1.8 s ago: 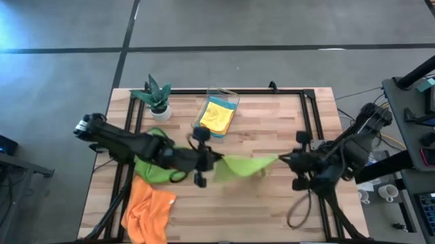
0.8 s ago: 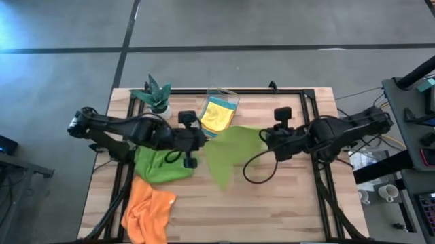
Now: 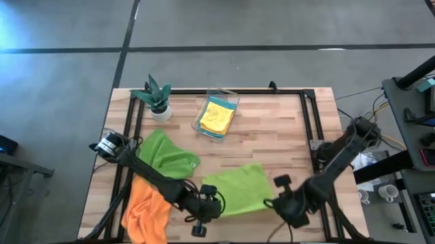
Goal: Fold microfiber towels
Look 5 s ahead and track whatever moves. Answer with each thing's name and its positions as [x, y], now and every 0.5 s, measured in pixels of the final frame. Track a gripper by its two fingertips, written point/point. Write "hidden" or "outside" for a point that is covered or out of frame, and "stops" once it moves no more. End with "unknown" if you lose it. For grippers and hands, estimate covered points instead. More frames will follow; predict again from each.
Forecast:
robot's left gripper: [216, 219]/[216, 219] [209, 203]/[209, 203] [209, 191]/[209, 191] [208, 183]/[208, 183] [206, 177]/[207, 180] [210, 177]/[211, 184] [201, 173]/[204, 179] [203, 175]/[204, 181] [203, 178]/[203, 179] [204, 176]/[204, 176] [201, 170]/[201, 170]
robot's right gripper: [281, 203]/[281, 203] [269, 190]/[269, 190] [267, 182]/[267, 182] [265, 177]/[265, 177] [265, 178]/[264, 174] [254, 187]/[252, 180] [254, 189]/[253, 182] stops

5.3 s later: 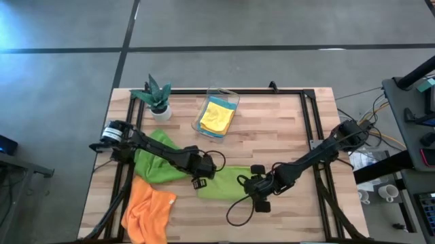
light green microfiber towel: [229, 183] [227, 175] [227, 170] [230, 171] [233, 172] [237, 173] [237, 172] [237, 172] [238, 171] [245, 171] [246, 171]
robot's left gripper: [201, 168]/[201, 168] [202, 156]/[203, 159] [206, 165]/[206, 168] [207, 185]/[208, 188] [224, 180]/[224, 184] [227, 190]/[225, 193] [227, 189]/[224, 192] [232, 193]/[230, 195] [236, 186]/[233, 189] [227, 180]/[225, 183] [230, 149]/[230, 152]
robot's right gripper: [250, 195]/[250, 189] [258, 179]/[258, 171] [244, 182]/[244, 173] [234, 192]/[234, 184] [249, 192]/[248, 183] [250, 200]/[249, 191] [250, 199]/[249, 190] [251, 198]/[250, 190] [252, 196]/[251, 188] [274, 185]/[273, 177] [257, 198]/[256, 190]

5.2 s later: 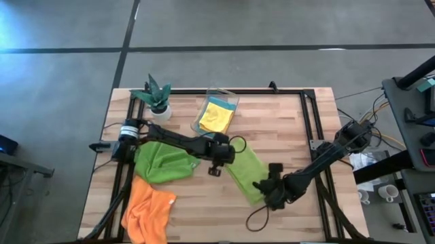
light green microfiber towel: [247, 171] [256, 166] [257, 165] [256, 163] [256, 164] [257, 165] [257, 165] [257, 165] [257, 164] [256, 165] [253, 173]
clear container with folded towels: [216, 115] [206, 132] [199, 134] [197, 134] [201, 134] [212, 131] [206, 123] [205, 122] stops
robot's left gripper: [225, 156]/[224, 159] [230, 180]/[229, 184] [228, 162]/[228, 166] [207, 154]/[210, 159] [209, 156]/[210, 159] [208, 159]/[208, 159] [203, 145]/[203, 145] [203, 136]/[204, 143] [222, 187]/[221, 197] [226, 208]/[226, 218] [198, 204]/[199, 213]
robot's right gripper: [268, 189]/[267, 181] [279, 175]/[279, 167] [270, 183]/[270, 174] [267, 183]/[267, 175] [268, 184]/[267, 175] [268, 184]/[268, 175] [269, 186]/[269, 177] [269, 187]/[269, 178] [250, 184]/[250, 176] [235, 172]/[238, 165] [232, 183]/[233, 176]

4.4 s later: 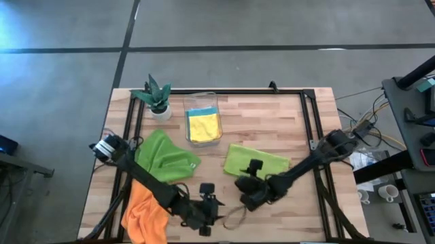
light green microfiber towel: [257, 164] [254, 171] [251, 179] [249, 181] [246, 181] [245, 180] [245, 180] [245, 180] [245, 181] [245, 182] [247, 183]
robot's left gripper: [225, 206]/[225, 215] [205, 206]/[205, 215] [219, 208]/[220, 217] [227, 197]/[228, 206] [220, 193]/[220, 201] [220, 192]/[221, 200] [220, 191]/[221, 200] [219, 192]/[220, 200] stops
robot's right gripper: [238, 178]/[240, 170] [232, 176]/[234, 169] [245, 196]/[245, 187] [282, 188]/[279, 180] [279, 187]/[277, 182] [278, 189]/[276, 184] [277, 188]/[276, 187] [278, 190]/[277, 186] [277, 188]/[276, 186] [277, 188]/[277, 187] [281, 198]/[281, 198]

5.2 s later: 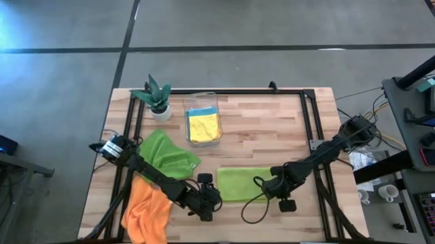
robot's left gripper: [219, 193]/[219, 201] [221, 199]/[220, 201] [221, 197]/[220, 199] [224, 192]/[224, 192] [223, 181]/[223, 181] [221, 180]/[221, 180] [221, 180]/[221, 180] [221, 175]/[221, 175] [223, 166]/[223, 166] [223, 177]/[223, 177] [225, 191]/[225, 191]
robot's right gripper: [279, 195]/[279, 195] [279, 195]/[279, 195] [279, 194]/[279, 194] [276, 196]/[275, 194] [270, 194]/[270, 187] [270, 196]/[270, 188] [275, 190]/[275, 189] [279, 180]/[279, 180] [277, 163]/[277, 163] [279, 174]/[279, 174] [282, 180]/[282, 180]

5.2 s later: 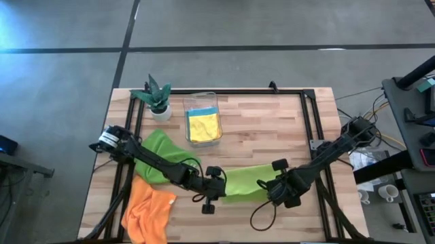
light green microfiber towel: [250, 183] [250, 183] [250, 184] [249, 184] [251, 183] [250, 179] [251, 179] [251, 178] [251, 177] [256, 170] [261, 163]
robot's left gripper: [225, 195]/[225, 195] [225, 199]/[225, 199] [225, 197]/[224, 201] [230, 182]/[231, 189] [232, 199]/[231, 207] [232, 184]/[232, 192] stops
robot's right gripper: [281, 183]/[281, 183] [280, 185]/[280, 185] [281, 194]/[280, 189] [272, 191]/[270, 184] [268, 170]/[266, 163] [268, 159]/[269, 151] [262, 157]/[264, 151] [264, 155]/[266, 149] [262, 151]/[264, 146] [262, 150]/[262, 150] [272, 132]/[272, 132]

